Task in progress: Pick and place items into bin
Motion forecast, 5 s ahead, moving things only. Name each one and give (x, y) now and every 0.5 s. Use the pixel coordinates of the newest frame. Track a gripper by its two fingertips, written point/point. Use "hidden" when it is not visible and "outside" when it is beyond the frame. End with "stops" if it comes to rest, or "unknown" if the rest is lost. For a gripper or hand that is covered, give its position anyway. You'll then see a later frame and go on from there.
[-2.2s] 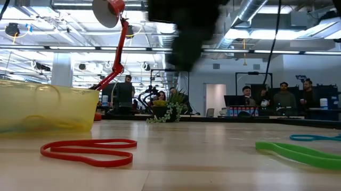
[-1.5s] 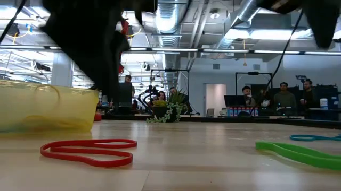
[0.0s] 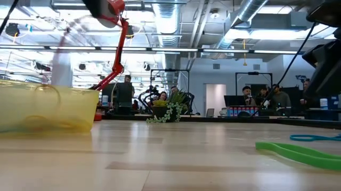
red rubber band: (67, 47) (64, 62) (40, 119) (40, 125) stops
teal rubber band: (319, 138) (319, 138) (319, 138) (319, 138) (318, 138) (317, 138) (316, 138) (305, 134) (250, 114) (195, 95) (186, 87)
robot's left gripper: (99, 22)/(99, 22) (58, 50)/(58, 50) (44, 94)/(42, 95) (95, 76)/(96, 77) (137, 40)/(140, 39) (142, 48)/(145, 48) (145, 55)/(148, 54) (145, 57)/(149, 57) (147, 57)/(151, 57) (167, 46)/(169, 44) (169, 43)/(169, 40)
robot's right gripper: (321, 95)/(310, 96) (327, 96)/(315, 96) (328, 95)/(315, 96) (306, 93)/(298, 95) (326, 123)/(318, 124) (316, 127)/(309, 127) (333, 141)/(324, 140) (312, 145)/(305, 143) (290, 132)/(290, 132) (191, 66)/(191, 66) (181, 71)/(181, 71)

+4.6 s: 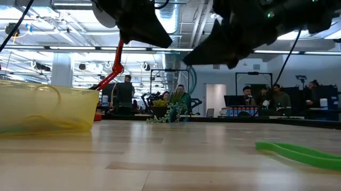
teal rubber band: (184, 91) (187, 86) (182, 82) (185, 82) (172, 82) (147, 73) (84, 50) (35, 82) (13, 117) (13, 127) (13, 128)
robot's left gripper: (168, 46)/(170, 44) (169, 45)/(169, 42) (168, 46)/(168, 43) (168, 46)/(168, 44) (168, 46)/(168, 45) (165, 51)/(165, 51) (115, 29)/(115, 29) (37, 61)/(37, 61) outside (14, 64)/(13, 64) (46, 60)/(45, 59)
robot's right gripper: (185, 63)/(185, 63) (179, 64)/(179, 64) (174, 50)/(174, 51) (173, 46)/(173, 46) (173, 45)/(173, 45) (177, 60)/(178, 60) (185, 79)/(185, 80) stops

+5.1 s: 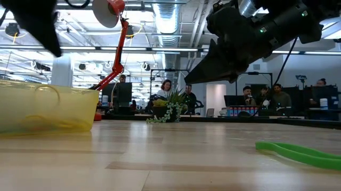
robot's left gripper: (59, 57)/(59, 56) (109, 39)/(110, 36) (115, 42)/(117, 39) (115, 42)/(117, 40) (115, 42)/(117, 40) (115, 43)/(116, 41) (117, 44)/(118, 42) (127, 52)/(129, 51) stops
robot's right gripper: (186, 82)/(186, 82) (197, 77)/(197, 77) (268, 105)/(268, 106) (267, 93)/(264, 97) (277, 82)/(273, 88) (268, 108)/(265, 111) (278, 121)/(277, 123) (269, 152)/(268, 152) (264, 150)/(264, 151) (244, 120)/(244, 120) (285, 139)/(281, 139)

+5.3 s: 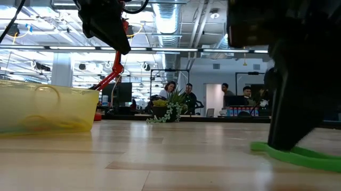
green rubber band: (299, 156) (298, 156) (296, 156) (296, 155) (287, 152) (279, 149) (271, 148) (264, 148) (265, 145) (269, 146) (263, 148)
robot's right gripper: (278, 148)/(274, 148) (267, 153)/(266, 152) (249, 129)/(249, 129) (291, 137)/(288, 137) (285, 147)/(282, 147) (260, 149)/(258, 149) (235, 141)/(235, 141) (259, 142)/(257, 142) (260, 145)/(257, 144) (265, 147)/(261, 145) (261, 146)/(256, 145)

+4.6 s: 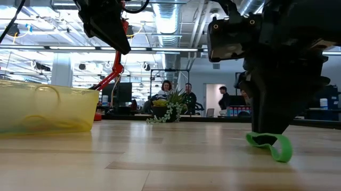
green rubber band: (270, 146) (261, 148) (251, 150) (245, 151) (244, 151) (196, 119) (127, 88) (66, 73) (79, 117) (102, 126) (102, 126)
robot's left gripper: (127, 54)/(129, 52) (127, 54)/(129, 52) (127, 53)/(129, 52) (127, 54)/(128, 52) (127, 54)/(128, 52) (123, 45)/(124, 43) (92, 13)/(94, 10) (91, 14)/(92, 12) (95, 21)/(96, 19) (96, 24)/(98, 23) (95, 25)/(97, 24)
robot's right gripper: (264, 147)/(260, 145) (268, 148)/(262, 146) (249, 144)/(240, 142) (223, 138)/(216, 137) (230, 154)/(222, 151) (196, 120)/(195, 120) (97, 28)/(97, 28) (61, 50)/(62, 51) (63, 56)/(69, 57) (85, 81)/(91, 79) (126, 114)/(126, 111)

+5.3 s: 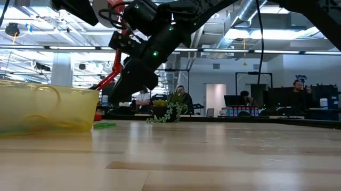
green rubber band: (102, 126) (102, 126) (103, 125) (104, 123) (105, 121) (105, 118) (92, 98) (75, 73) (61, 59) (59, 88) (56, 117)
robot's left gripper: (96, 25)/(97, 24) (96, 25)/(97, 24) (96, 25)/(98, 23) (96, 25)/(98, 23) (96, 24)/(98, 23) (96, 24)/(98, 23) (96, 24)/(98, 23) (97, 24)/(99, 22) (97, 24)/(99, 22) (97, 24)/(99, 22) (77, 29)/(79, 27)
robot's right gripper: (110, 101)/(111, 98) (109, 110)/(110, 107) (109, 125)/(110, 122) (109, 131)/(110, 129) (108, 133)/(108, 131) (106, 124)/(106, 124) (116, 105)/(116, 105) (83, 59)/(83, 59) (67, 45)/(68, 45) (84, 65)/(86, 64) (159, 44)/(159, 45)

